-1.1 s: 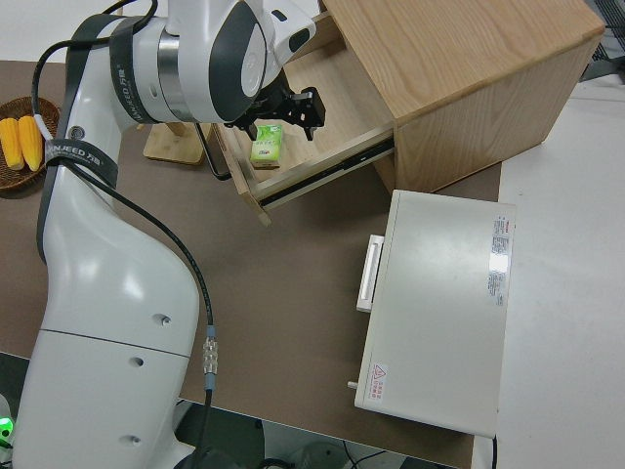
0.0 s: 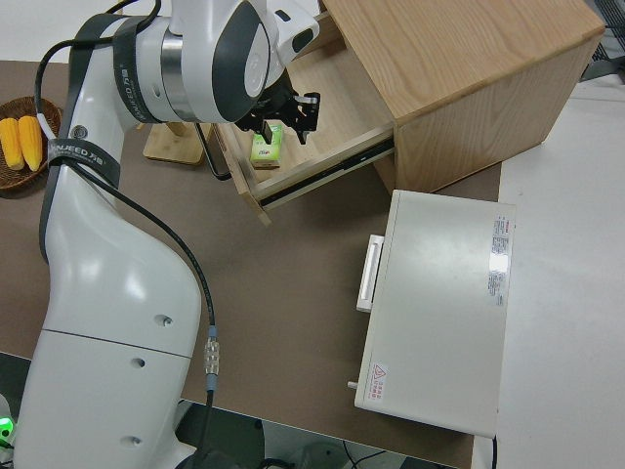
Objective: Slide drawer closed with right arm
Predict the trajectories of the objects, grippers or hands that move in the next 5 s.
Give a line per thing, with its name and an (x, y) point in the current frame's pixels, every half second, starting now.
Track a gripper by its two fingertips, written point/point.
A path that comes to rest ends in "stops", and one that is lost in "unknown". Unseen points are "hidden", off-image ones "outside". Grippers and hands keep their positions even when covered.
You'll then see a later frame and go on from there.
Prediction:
wooden drawer with black handle: (299, 117) (299, 117) (299, 117) (299, 117) (299, 117) (299, 117) (299, 117) (311, 111) (331, 102) (359, 89) (387, 77)
small green carton: (267, 146) (267, 146) (267, 146) (267, 146) (267, 146) (267, 146) (267, 146) (279, 140) (299, 130) (327, 117) (355, 104)
black robot gripper: (269, 143)/(303, 144) (277, 143)/(289, 143) (238, 146)/(243, 145) (176, 151)/(181, 148) (136, 156)/(141, 151) (155, 159)/(161, 154) (184, 154)/(189, 149) (210, 148)/(214, 143) (234, 143)/(238, 138) (269, 139)/(273, 134) (303, 135)/(307, 130)

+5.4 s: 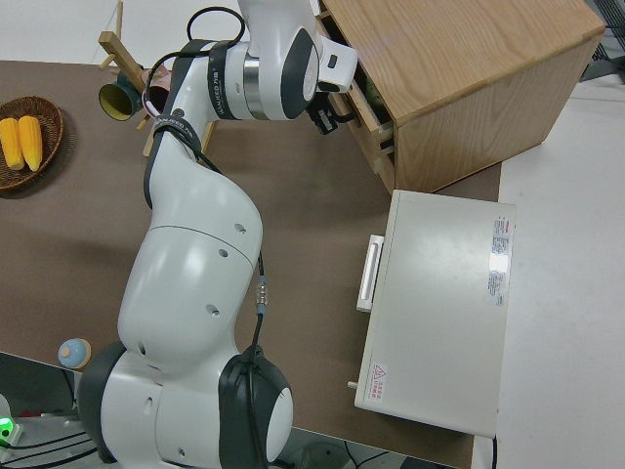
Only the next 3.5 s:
wooden drawer with black handle: (409, 66) (417, 63) (424, 60) stops
black robot gripper: (330, 132)/(335, 127) (336, 132)/(341, 127) (341, 133)/(347, 128) (309, 137)/(314, 133) (271, 141)/(276, 138) (235, 145)/(241, 143) (233, 144)/(249, 143) (231, 143)/(256, 143)

